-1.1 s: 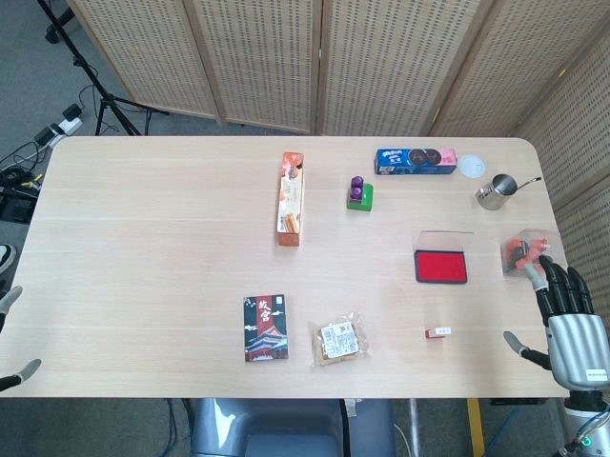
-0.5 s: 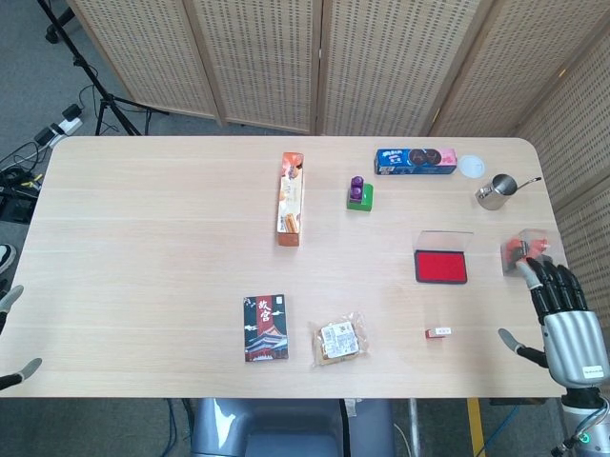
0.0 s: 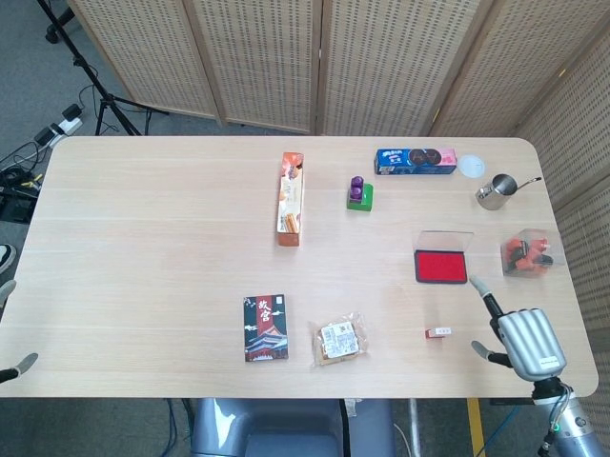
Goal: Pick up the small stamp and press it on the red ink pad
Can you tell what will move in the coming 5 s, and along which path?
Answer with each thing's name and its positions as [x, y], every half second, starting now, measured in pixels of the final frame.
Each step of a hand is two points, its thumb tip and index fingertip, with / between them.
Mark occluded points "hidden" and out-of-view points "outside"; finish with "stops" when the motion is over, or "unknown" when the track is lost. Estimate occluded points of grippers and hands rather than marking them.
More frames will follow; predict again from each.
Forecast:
small white and red stamp: [438, 332] [438, 332] [438, 332] [438, 332] [438, 332] [438, 332] [436, 332] [434, 298] [450, 275] [453, 268] [448, 266]
right robot hand: [472, 342]/[471, 277] [452, 347]/[443, 304] [446, 344]/[438, 317] [444, 342]/[437, 321] [443, 340]/[437, 324] [442, 336]/[438, 327] [440, 336]/[438, 328] [439, 302]/[437, 293] [452, 277]/[451, 268] [454, 270]/[453, 262] [449, 269]/[448, 260]

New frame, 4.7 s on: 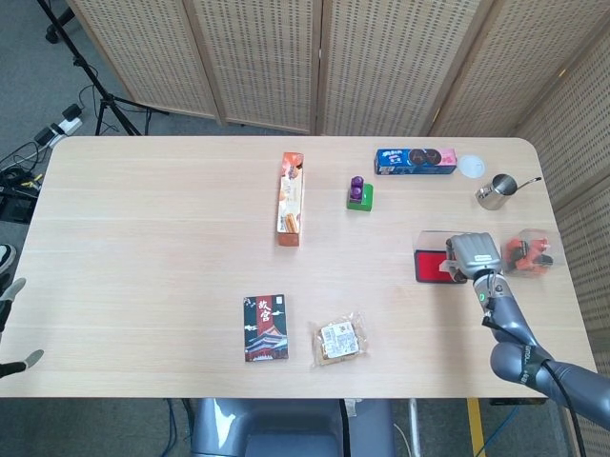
small white and red stamp: [450, 267] [447, 266] [444, 266] [445, 267] [448, 266] [463, 276] [469, 302] [470, 309] stops
left robot hand: [43, 350]/[25, 279] [44, 350]/[26, 278] [45, 350]/[28, 278] [45, 350]/[27, 279] [44, 351]/[27, 279] [46, 353]/[30, 281] [48, 355]/[34, 283] stops
right robot hand: [451, 269]/[450, 261] [448, 269]/[447, 260] [445, 270]/[444, 259] [446, 271]/[445, 260] [449, 269]/[448, 260] [465, 279]/[463, 270] [475, 305]/[474, 296] [477, 313]/[475, 303] [478, 315]/[476, 305] [476, 320]/[477, 308] [474, 316]/[476, 303]

